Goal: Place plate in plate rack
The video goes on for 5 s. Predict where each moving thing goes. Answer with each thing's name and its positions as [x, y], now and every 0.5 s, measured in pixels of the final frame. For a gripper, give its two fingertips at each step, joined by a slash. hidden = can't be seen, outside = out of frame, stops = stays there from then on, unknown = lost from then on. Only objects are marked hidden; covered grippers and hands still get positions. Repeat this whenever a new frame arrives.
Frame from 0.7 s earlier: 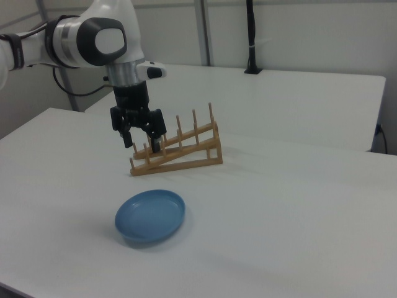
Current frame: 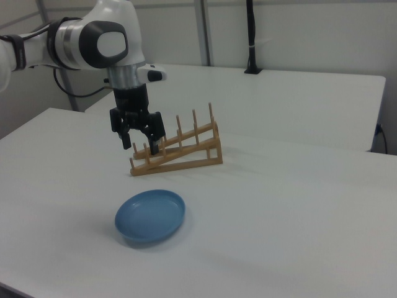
blue plate: [150, 216] [150, 216] [150, 216] [150, 216] [150, 216] [150, 216] [150, 214] [152, 205] [159, 188] [184, 145] [192, 115]
gripper: [155, 153]/[130, 148] [155, 153]/[129, 148] [154, 158]/[129, 153] [168, 179]/[140, 171] [179, 215]/[154, 204] [193, 215]/[173, 208] [194, 216]/[179, 211] [182, 210]/[181, 210] [189, 189]/[188, 189] [215, 135]/[213, 135] [202, 83]/[201, 83]

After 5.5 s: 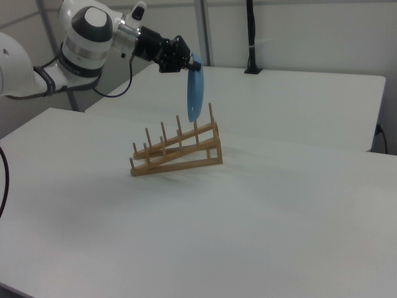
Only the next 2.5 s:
blue plate: [195, 88] [191, 102] [187, 114] [186, 116] stops
gripper: [200, 67]/[200, 68] [191, 84]/[190, 85] [189, 97]/[189, 97] [189, 95]/[182, 101] [165, 95]/[151, 94] [139, 123]/[121, 114]

